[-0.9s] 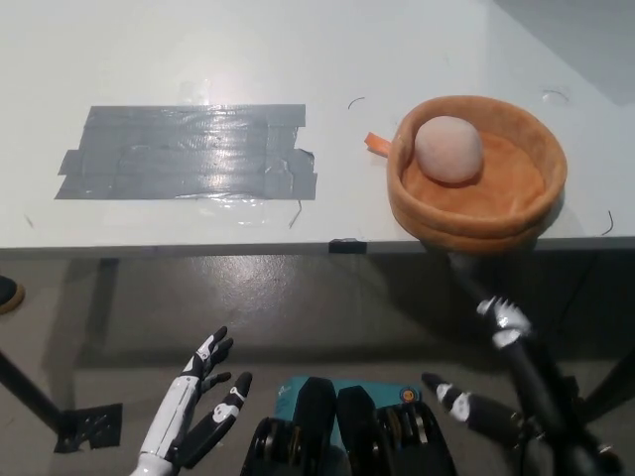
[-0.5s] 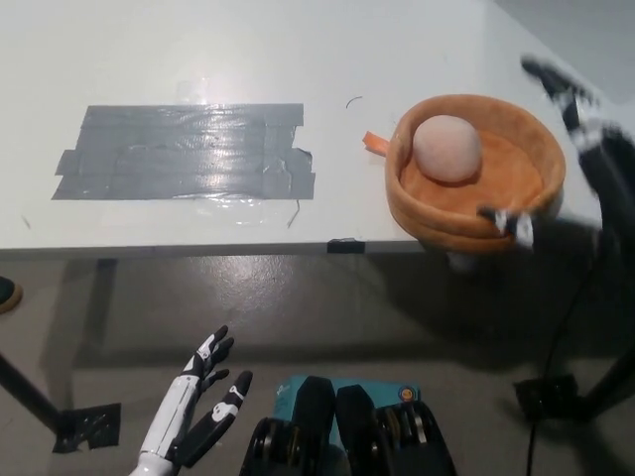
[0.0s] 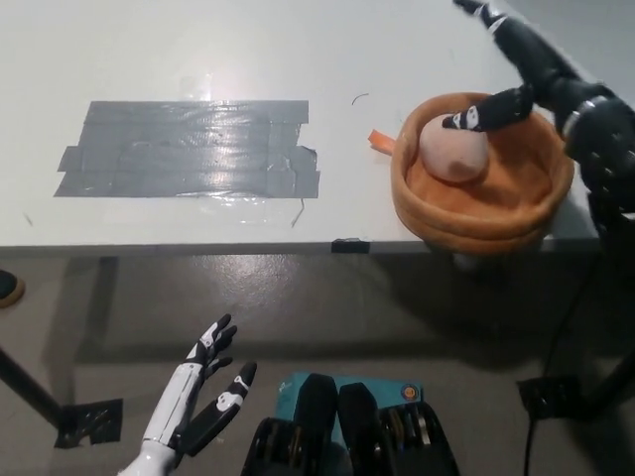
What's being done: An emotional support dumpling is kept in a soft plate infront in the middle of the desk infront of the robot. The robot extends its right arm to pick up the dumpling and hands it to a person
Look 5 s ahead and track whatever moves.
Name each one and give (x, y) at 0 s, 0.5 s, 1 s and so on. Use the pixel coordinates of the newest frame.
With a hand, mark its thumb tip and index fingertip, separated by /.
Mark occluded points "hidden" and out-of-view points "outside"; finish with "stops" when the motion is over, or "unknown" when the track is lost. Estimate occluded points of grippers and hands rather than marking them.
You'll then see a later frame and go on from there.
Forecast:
pale pink plush dumpling: (450, 149) (451, 149) (456, 150) (463, 150) (472, 151) (471, 104) (465, 57) hidden (339, 37) (333, 88) (318, 111)
left robot hand: (252, 364)/(228, 316) (259, 346)/(236, 295) (261, 338)/(239, 287) (262, 326)/(240, 275) (260, 311)/(238, 260) (260, 301)/(237, 251) (262, 291)/(240, 241) (268, 277)/(246, 226) (269, 270)/(252, 222) (273, 274)/(254, 223) (276, 275)/(256, 222)
right robot hand: (444, 123)/(451, 0) (423, 170)/(428, 86) (428, 182)/(428, 100) (444, 182)/(448, 114) (463, 178)/(472, 117) (459, 133)/(471, 67) (434, 44)/(447, 9) (393, 1)/(406, 0) (341, 54)/(358, 0) (325, 125)/(329, 52) (320, 129)/(328, 39)
human hand: outside outside outside outside outside outside outside (272, 137)/(315, 194) (273, 157)/(320, 210) (266, 149)/(313, 195) (271, 119)/(302, 165)

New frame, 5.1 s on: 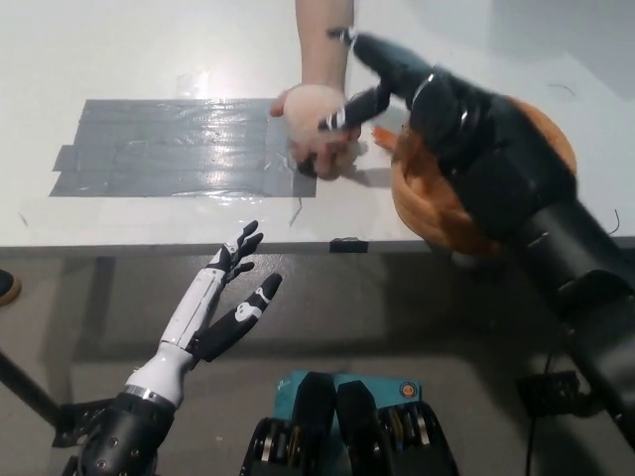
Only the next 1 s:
left robot hand: (277, 276)/(256, 222) (277, 279)/(256, 223) (274, 293)/(253, 239)
right robot hand: (319, 126)/(328, 33) (292, 29)/(322, 0) (330, 201)/(346, 64)

